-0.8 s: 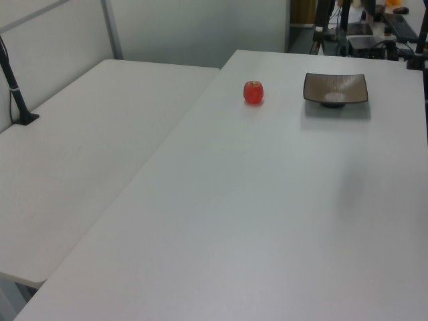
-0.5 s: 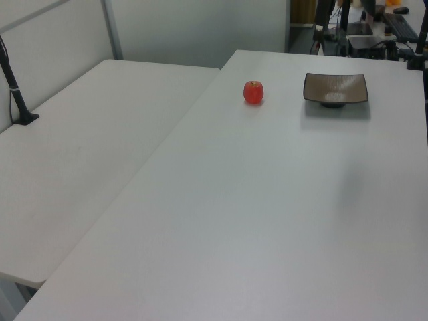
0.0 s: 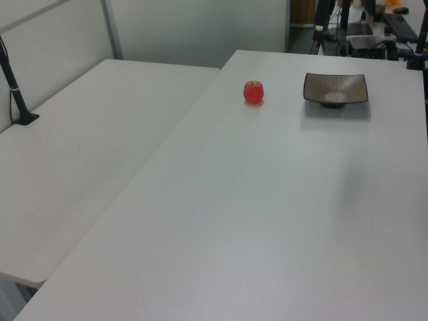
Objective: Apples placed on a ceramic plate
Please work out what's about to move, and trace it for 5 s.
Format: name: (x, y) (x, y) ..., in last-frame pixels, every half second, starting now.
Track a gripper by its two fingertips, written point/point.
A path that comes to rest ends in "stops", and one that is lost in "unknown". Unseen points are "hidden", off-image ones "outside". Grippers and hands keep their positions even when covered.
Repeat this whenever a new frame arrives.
red apple: (253, 92) (253, 92) (253, 92) (253, 92) (253, 92) (253, 92) (253, 92) (253, 92) (251, 88) (250, 56) (269, 34)
robot gripper: (317, 40)/(317, 26) (320, 44)/(320, 30) (311, 50)/(313, 34) (279, 44)/(284, 29) (255, 46)/(262, 33) (249, 69)/(255, 55) (250, 84)/(257, 71) (252, 96)/(257, 83) (252, 95)/(255, 83) (249, 63)/(254, 52) (267, 40)/(272, 30)

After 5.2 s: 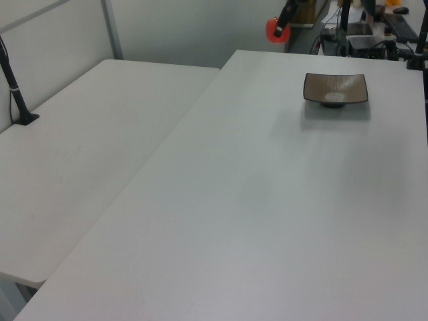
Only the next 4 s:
red apple: (278, 30) (306, 41) (326, 63) (327, 82) (331, 89) stops
robot gripper: (276, 35)/(280, 25) (309, 45)/(306, 35) (332, 67)/(323, 57) (333, 85)/(324, 75) (336, 91)/(327, 79) (322, 70)/(317, 58) (314, 25)/(312, 13) (318, 23)/(318, 11) (314, 45)/(316, 31)

